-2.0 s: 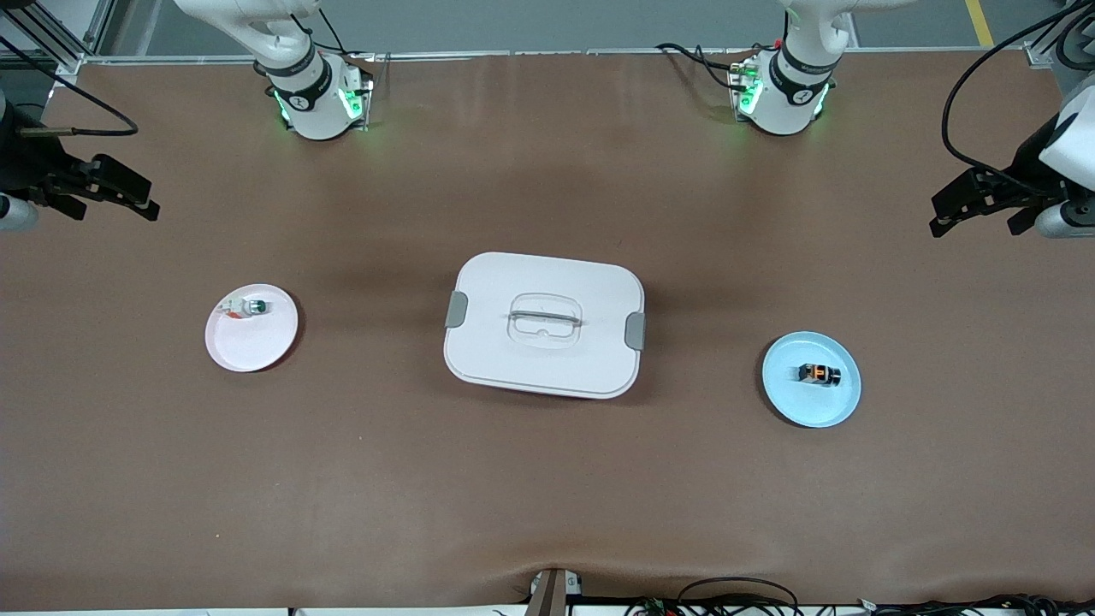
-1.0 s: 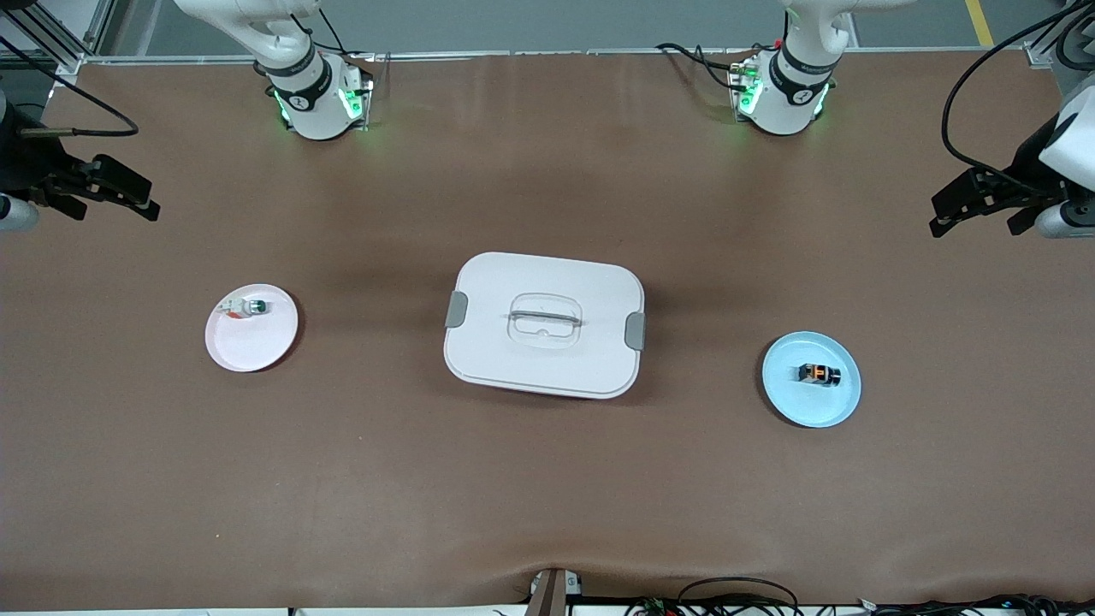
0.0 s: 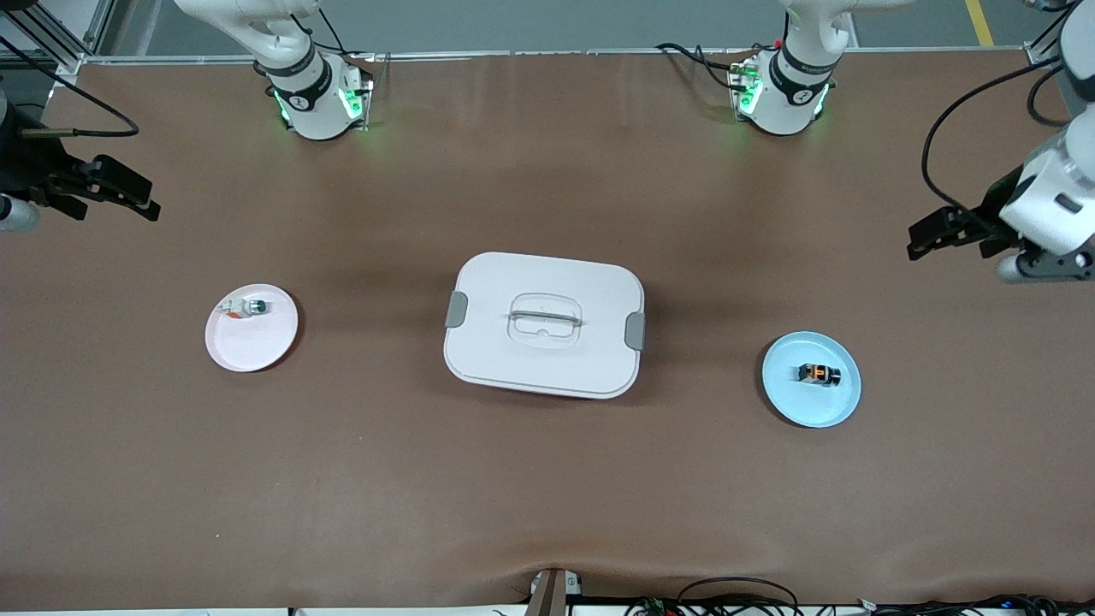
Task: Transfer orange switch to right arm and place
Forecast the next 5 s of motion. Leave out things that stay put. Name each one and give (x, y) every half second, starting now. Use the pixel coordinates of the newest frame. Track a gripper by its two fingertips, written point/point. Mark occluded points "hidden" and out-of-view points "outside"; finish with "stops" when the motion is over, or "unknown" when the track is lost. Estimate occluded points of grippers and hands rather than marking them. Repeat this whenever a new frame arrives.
robot's left gripper: (912, 256)/(978, 253) (883, 298)/(944, 297) (852, 332)/(907, 332) (832, 355)/(884, 361) (817, 374)/(866, 382) (804, 376)/(850, 383) (800, 374)/(846, 381) (798, 373)/(844, 380) (798, 375)/(838, 381) (801, 376)/(835, 381) (810, 378)/(845, 384)
robot's right gripper: (88, 214)/(155, 215) (86, 213)/(153, 214) (86, 213)/(153, 214) (84, 214)/(151, 215) (84, 214)/(151, 215) (83, 214)/(150, 215) (83, 214)/(150, 215) (83, 214)/(150, 215) (83, 214)/(150, 215) (77, 213)/(144, 215) (62, 213)/(127, 218)

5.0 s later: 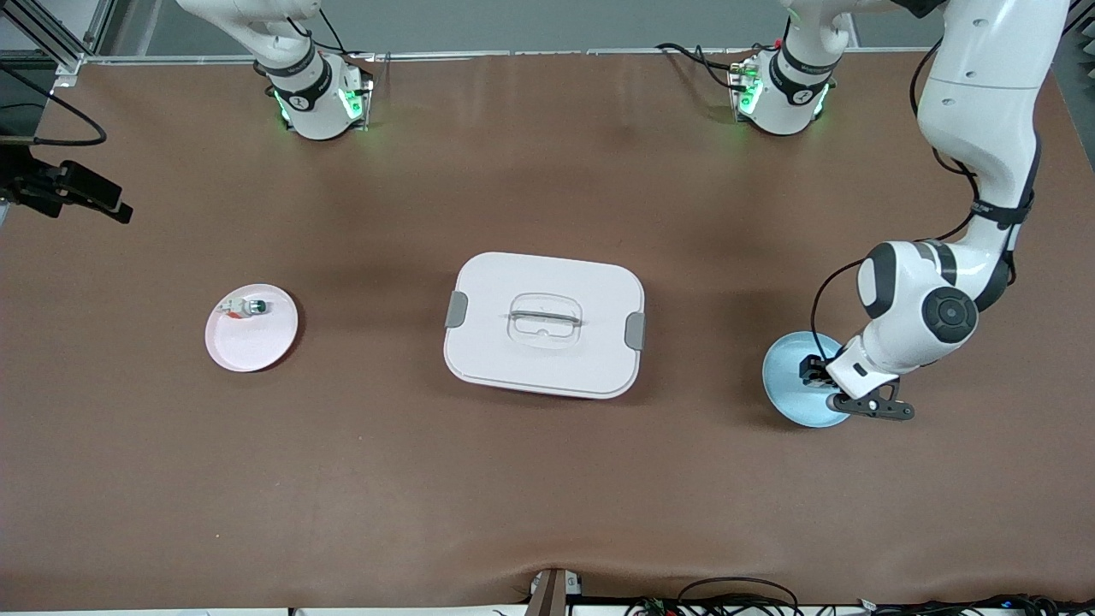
orange and black switch: (823, 371) (843, 356) (853, 320) (839, 278) (799, 253) (735, 246) (668, 245) (616, 257) (563, 255) (534, 252) (505, 248)
robot's left gripper: (808, 379)/(843, 384) (832, 362)/(869, 365) (842, 326)/(880, 326) (847, 277)/(885, 268) (787, 253)/(824, 238) (729, 244)/(761, 222) (666, 267)/(681, 230) (617, 284)/(623, 240) (562, 276)/(567, 234) (512, 266)/(518, 226) (505, 268)/(511, 228)
robot's right gripper: (63, 212)/(128, 217) (97, 237)/(156, 242) (145, 272)/(197, 278) (142, 270)/(195, 276) (148, 270)/(200, 275) (165, 272)/(214, 277) (199, 268)/(237, 272) (241, 230)/(269, 227) (337, 226)/(362, 214) (424, 216)/(456, 191) (447, 239)/(484, 212)

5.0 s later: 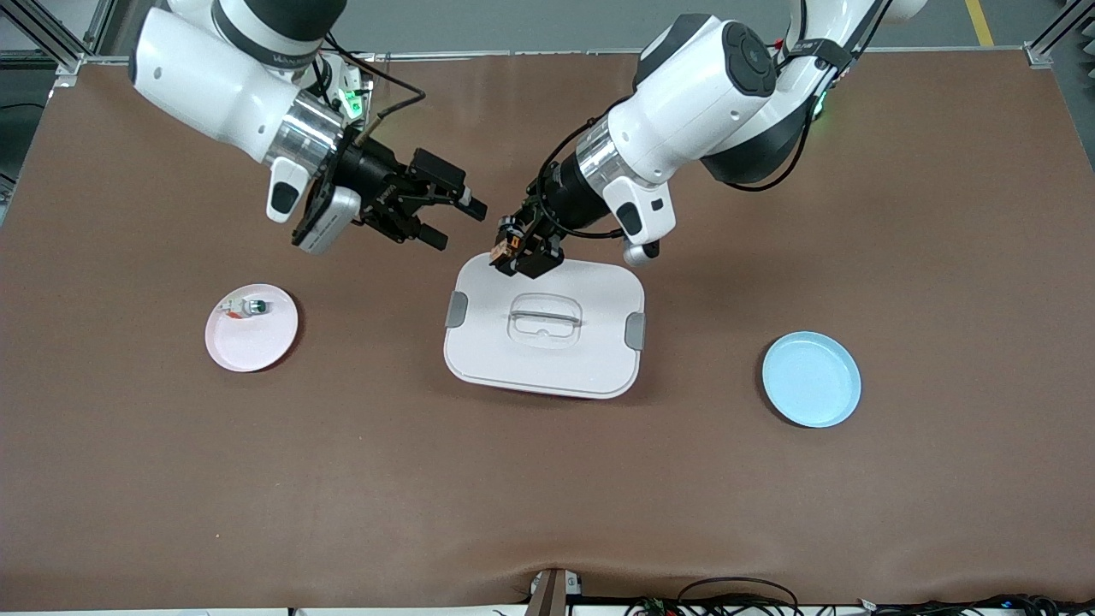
orange and black switch: (503, 248) (503, 248) (503, 248) (503, 248) (503, 248) (502, 248) (501, 247) (493, 249) (445, 267) (398, 286) (355, 302)
robot's left gripper: (505, 268)/(511, 228) (504, 268)/(510, 228) (504, 268)/(510, 228) (504, 268)/(510, 228) (504, 268)/(510, 228) (505, 269)/(511, 229) (504, 269)/(510, 229) (508, 278)/(516, 225) (524, 294)/(532, 241) (579, 321)/(589, 269) (675, 319)/(695, 271)
robot's right gripper: (448, 243)/(485, 215) (457, 265)/(497, 240) (482, 255)/(523, 231) (484, 259)/(527, 236) (490, 264)/(535, 239) (503, 266)/(529, 252) (504, 266)/(524, 254) (503, 267)/(524, 255) (478, 279)/(500, 263) (416, 297)/(437, 278) (349, 319)/(365, 298)

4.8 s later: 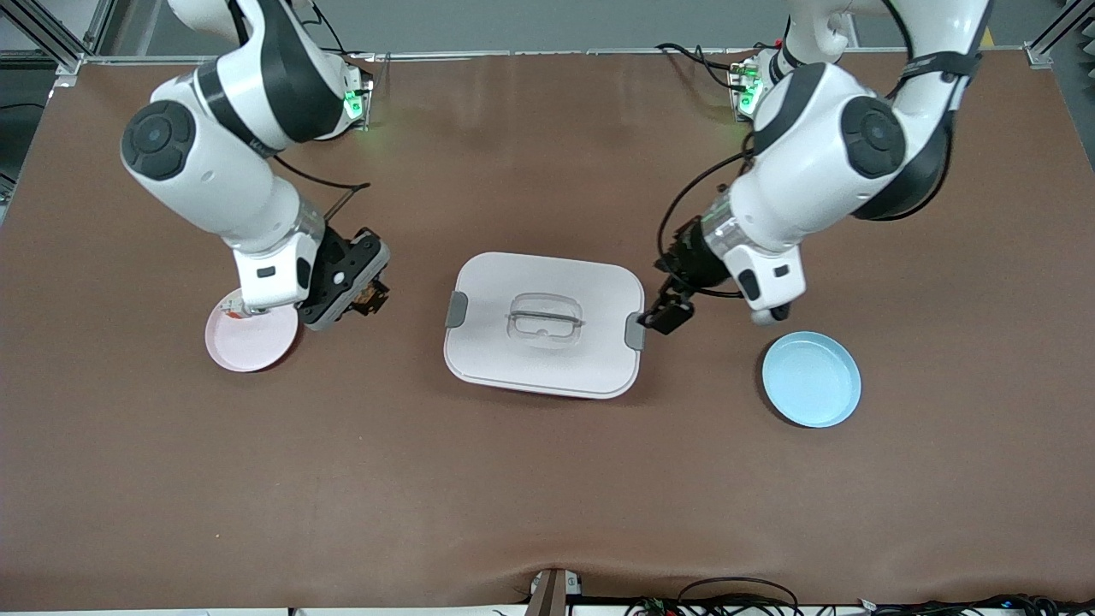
orange and black switch: (368, 298) (332, 309) (301, 318) (279, 322) (257, 326) (238, 332) (242, 332) (247, 332) (250, 334) stops
robot's left gripper: (643, 321)/(658, 269) (723, 316)/(756, 280) (773, 316)/(827, 308) (837, 326)/(895, 325) (904, 318)/(966, 314) (906, 313)/(969, 310) (897, 313)/(961, 311) (891, 313)/(955, 311) (895, 313)/(959, 310) (923, 290)/(990, 285) (933, 253)/(1003, 251)
robot's right gripper: (366, 310)/(384, 289) (323, 327)/(337, 305) (294, 332)/(304, 310) (281, 337)/(289, 315) (266, 338)/(272, 318) (245, 338)/(252, 319) (253, 333)/(259, 315) (261, 334)/(267, 316) (260, 342)/(266, 324) stops

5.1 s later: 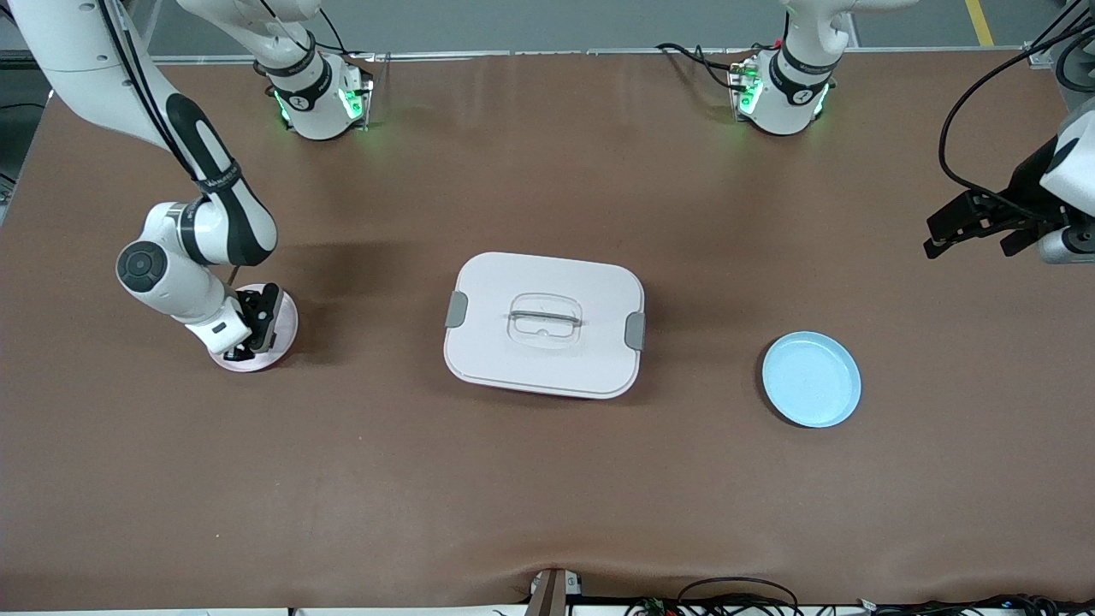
robot's right gripper: (260, 349)/(266, 330) (252, 359)/(264, 318) (261, 338)/(286, 299) (244, 318)/(284, 289) (211, 292)/(260, 271) (206, 277)/(259, 262) (186, 253)/(240, 243) (145, 226)/(203, 220) (136, 234)/(195, 228) (129, 236)/(190, 231) (121, 228)/(183, 228)

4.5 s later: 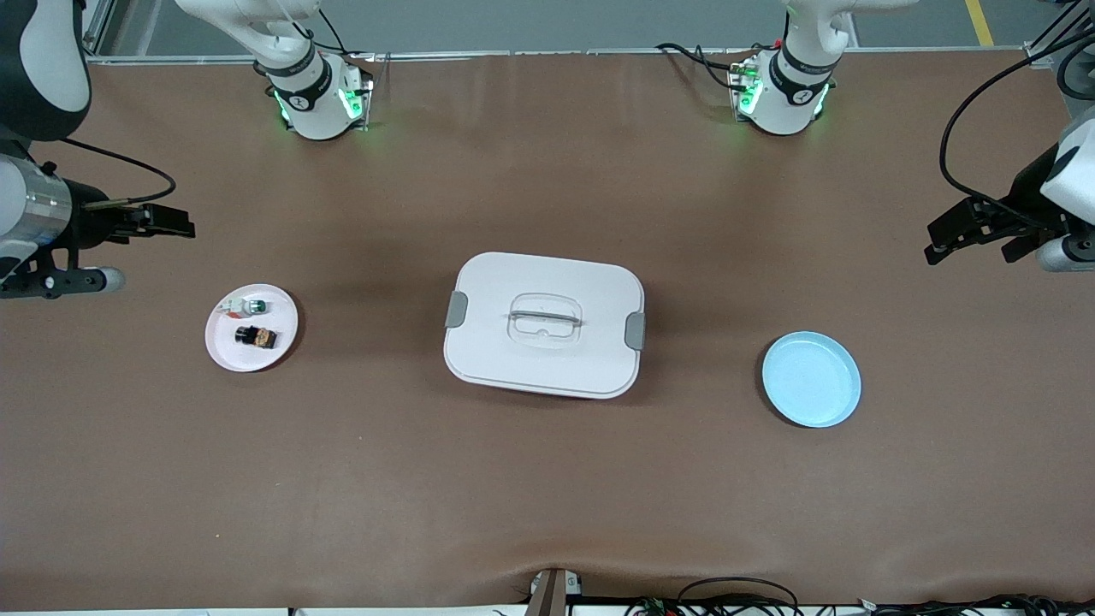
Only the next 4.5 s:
robot's right gripper: (131, 236)/(192, 230) (122, 229)/(183, 227) (121, 220)/(183, 226) (108, 217)/(173, 216) (108, 211)/(172, 209) (112, 209)/(176, 207) (115, 212)/(179, 209) (106, 198)/(171, 195) stops

